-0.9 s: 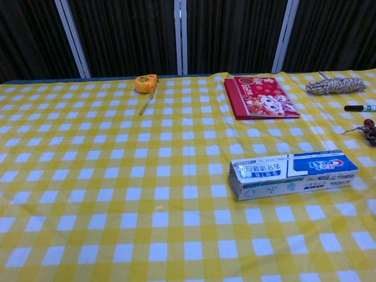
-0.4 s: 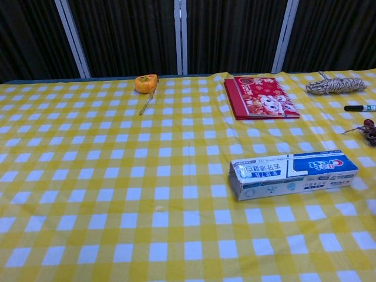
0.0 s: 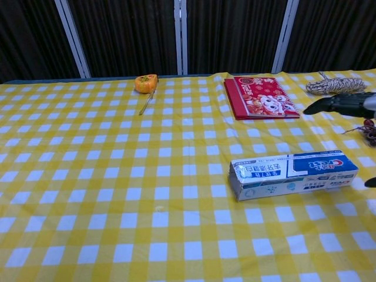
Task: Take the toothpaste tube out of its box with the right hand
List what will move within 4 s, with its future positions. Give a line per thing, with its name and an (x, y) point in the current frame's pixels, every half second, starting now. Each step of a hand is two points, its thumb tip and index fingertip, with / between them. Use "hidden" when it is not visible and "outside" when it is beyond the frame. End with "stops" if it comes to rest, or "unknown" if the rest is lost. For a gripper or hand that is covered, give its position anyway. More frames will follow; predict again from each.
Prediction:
blue and white toothpaste box: (293, 175) (293, 175) (288, 162) (284, 112) (282, 43) (288, 11) (299, 33) (280, 113) (261, 164)
toothpaste tube with white cap: hidden hidden hidden hidden (266, 40) (203, 103) (160, 146) (159, 149) (157, 150)
right robot hand: (365, 184)/(304, 112) (311, 189)/(260, 142) (296, 171)/(264, 138) (295, 119)/(263, 94) (299, 48)/(260, 33) (307, 15)/(266, 6) (315, 41)/(279, 22) (293, 121)/(263, 96) (294, 149)/(230, 99)

